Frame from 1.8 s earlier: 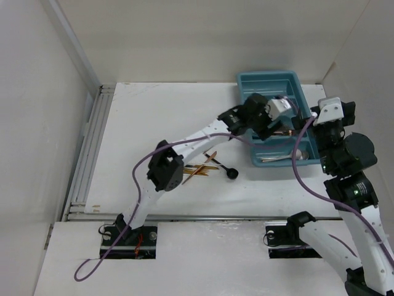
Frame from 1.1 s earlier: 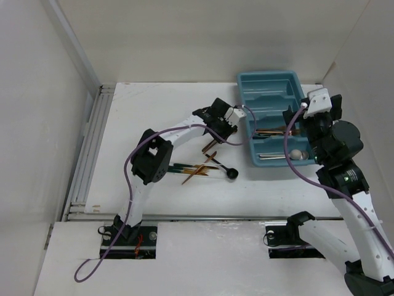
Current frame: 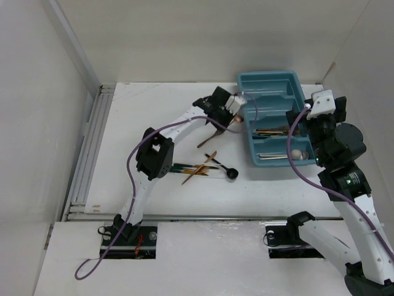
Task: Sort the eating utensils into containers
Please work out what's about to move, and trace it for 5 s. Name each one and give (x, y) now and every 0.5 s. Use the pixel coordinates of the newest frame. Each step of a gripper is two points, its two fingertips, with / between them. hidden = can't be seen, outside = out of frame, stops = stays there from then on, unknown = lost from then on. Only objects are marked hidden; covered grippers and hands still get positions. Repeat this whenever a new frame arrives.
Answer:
copper spoon: (229, 126) (281, 133) (279, 152) (277, 156) stops
dark brown spoon: (212, 137) hidden (212, 137) (212, 137) (220, 142) (223, 143) (222, 140) (234, 106) (279, 146) (281, 155) (281, 155)
robot's left gripper: (225, 128)/(226, 129) (280, 132)/(281, 133) (271, 127)/(281, 144) (206, 111)/(222, 124) (201, 132)/(213, 146) (214, 118)/(227, 132) (220, 144)/(221, 145) (232, 107)/(233, 108) (282, 132)/(285, 139) (260, 116)/(270, 135) (230, 158)/(227, 175)
robot's right gripper: (294, 105)/(325, 96) (303, 105)/(337, 98) (307, 107)/(341, 100) (294, 107)/(325, 97) (290, 106)/(320, 96) (289, 106)/(318, 95) (291, 106)/(321, 96) (292, 106)/(323, 97) (306, 109)/(340, 102) (298, 109)/(330, 100) (291, 108)/(322, 98)

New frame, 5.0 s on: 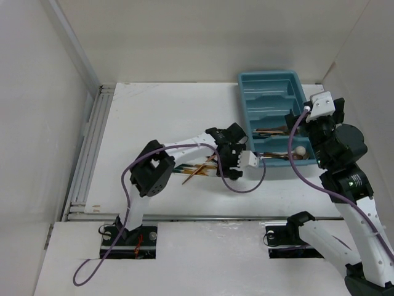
black round spoon: (225, 168) (227, 165) (230, 155) (233, 129) (266, 120) (281, 151) (282, 155) stops
white chopstick: (197, 163) (198, 163) (202, 157) (195, 148) hidden hidden (180, 146) (180, 146) (182, 133) (204, 83) (232, 126)
robot's left gripper: (230, 160)/(227, 177) (231, 165)/(230, 168) (233, 156)/(233, 158) (235, 131)/(235, 133) (267, 114)/(268, 116) (274, 127)/(283, 145) (201, 107)/(217, 121) (178, 138)/(187, 147) (184, 136)/(185, 137) (204, 65)/(205, 65) (218, 71)/(219, 71)
robot's right gripper: (291, 108)/(322, 98) (295, 109)/(327, 100) (294, 108)/(325, 99) (294, 108)/(325, 99) (296, 108)/(327, 99) (301, 111)/(334, 102) (296, 110)/(327, 101) (287, 109)/(317, 98) (285, 108)/(314, 97) (225, 98)/(242, 84) (208, 91)/(221, 80)

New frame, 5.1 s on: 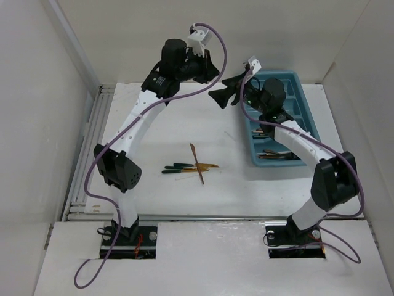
white chopstick: (239, 143) (233, 173) (233, 173) (234, 175) (236, 173) (234, 156) (224, 143) (223, 146) (223, 149) (218, 142) (192, 93)
robot's left gripper: (218, 71)/(219, 71) (212, 99)/(220, 113) (243, 162)/(232, 176) (243, 162)/(230, 174) (238, 172)/(237, 173) (239, 166)/(238, 167) (228, 115)/(228, 116) (228, 138)/(222, 155) (221, 142)/(215, 152) (215, 148)/(215, 149) (191, 91)/(192, 92)
robot's right gripper: (209, 92)/(222, 81) (239, 91)/(257, 80) (267, 96)/(290, 83) (268, 103)/(291, 90) (268, 104)/(291, 91) (269, 103)/(292, 90) (281, 89)/(308, 76) (275, 94)/(301, 80) (275, 97)/(301, 83) (277, 97)/(302, 82) (268, 94)/(292, 81)

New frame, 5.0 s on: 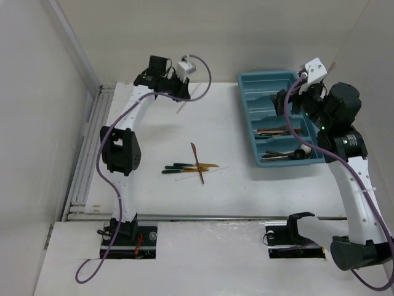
white chopstick: (190, 97) (217, 59) (217, 57) (250, 60) (268, 69) (270, 80) (267, 92) stops
white chopstick: (202, 173) (202, 173) (202, 173) (202, 173) (202, 173) (202, 173) (202, 173) (202, 173) (202, 173) (202, 170) (195, 159)
copper knife: (197, 163) (197, 163) (197, 163) (197, 163) (197, 163) (197, 163) (197, 163) (197, 163) (197, 163) (198, 158) (188, 147)
green-handled gold knife: (196, 165) (196, 165) (196, 165) (196, 165) (196, 165) (196, 165) (196, 165) (196, 165) (196, 164) (198, 161) (194, 156)
robot's left gripper: (191, 97)/(191, 98) (214, 68)/(215, 68) (214, 67)/(215, 68) (207, 73)/(221, 78) (179, 96)/(197, 106) (168, 101)/(186, 113) (168, 99)/(183, 113) (194, 153)/(194, 167) (193, 166)/(196, 180) (195, 173)/(196, 174) (188, 160)/(189, 162)
robot's right gripper: (270, 94)/(294, 81) (213, 97)/(228, 85) (204, 87)/(214, 81) (217, 79)/(217, 79) (253, 80)/(253, 80) (253, 72)/(254, 83) (250, 60)/(261, 68) (244, 90)/(267, 84) (244, 115)/(266, 107) (250, 115)/(273, 109) (251, 115)/(275, 109)

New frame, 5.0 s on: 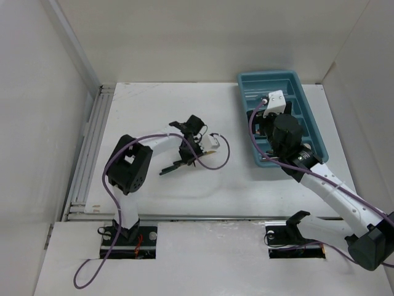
white chopstick: (196, 160) (186, 151) (186, 148) (186, 143) (186, 141) (190, 138) (198, 131) (215, 83) (219, 84) (239, 79) (268, 74)
copper knife: (188, 147) hidden (177, 123) (176, 121) hidden hidden (176, 120) stops
green-handled gold knife: (195, 157) (182, 136) (179, 133) stops
green-handled gold knife: (180, 165) (173, 156) (170, 150) stops
green-handled gold fork: (182, 163) (173, 151) (171, 146) (169, 144) stops
robot's left gripper: (189, 162)/(190, 164) (178, 142)/(184, 150) (185, 153)/(187, 155) (180, 142)/(185, 148) (180, 142)/(185, 146) (185, 152)/(186, 153) (201, 134)/(202, 135) (213, 86)/(214, 86) (215, 91)/(216, 92) (204, 96)/(221, 105) (169, 91)/(191, 98)
robot's right gripper: (251, 115)/(275, 109) (253, 115)/(276, 109) (252, 116)/(276, 109) (254, 117)/(277, 111) (257, 118)/(281, 111) (262, 116)/(288, 111) (251, 121)/(274, 112) (210, 117)/(228, 107) (202, 104)/(213, 98) (222, 88)/(223, 88) (257, 73)/(257, 73)

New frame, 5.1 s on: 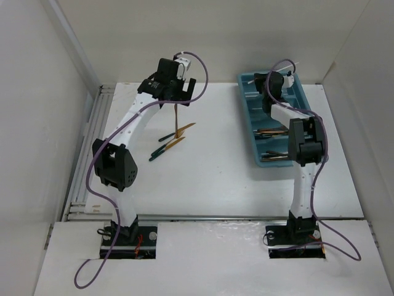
white chopstick: (273, 73) (268, 95) stops
copper knife: (176, 120) (176, 120) (176, 120) (176, 120) (180, 114) (192, 81) (208, 78) (206, 83) (240, 82) (271, 101) (275, 113)
green-handled gold knife: (177, 132) (177, 132) (177, 132) (177, 132) (158, 131) stops
robot's left gripper: (166, 92)/(188, 100) (160, 100)/(180, 108) (165, 110)/(184, 118) (170, 119)/(178, 121) (178, 121)/(180, 121) (194, 75)/(195, 75) (206, 81)/(207, 81) (205, 88)/(207, 89) (193, 86)/(211, 96) (162, 83)/(178, 95) (153, 101)/(166, 113)
robot's right gripper: (257, 74)/(257, 75) (258, 68)/(261, 83) (237, 64)/(255, 69) (240, 70)/(262, 67) (231, 74)/(254, 66) (210, 102)/(228, 90) (196, 98)/(210, 92) (200, 94)/(201, 94) (227, 89)/(228, 89) (259, 96)/(260, 100) (259, 88)/(267, 97)

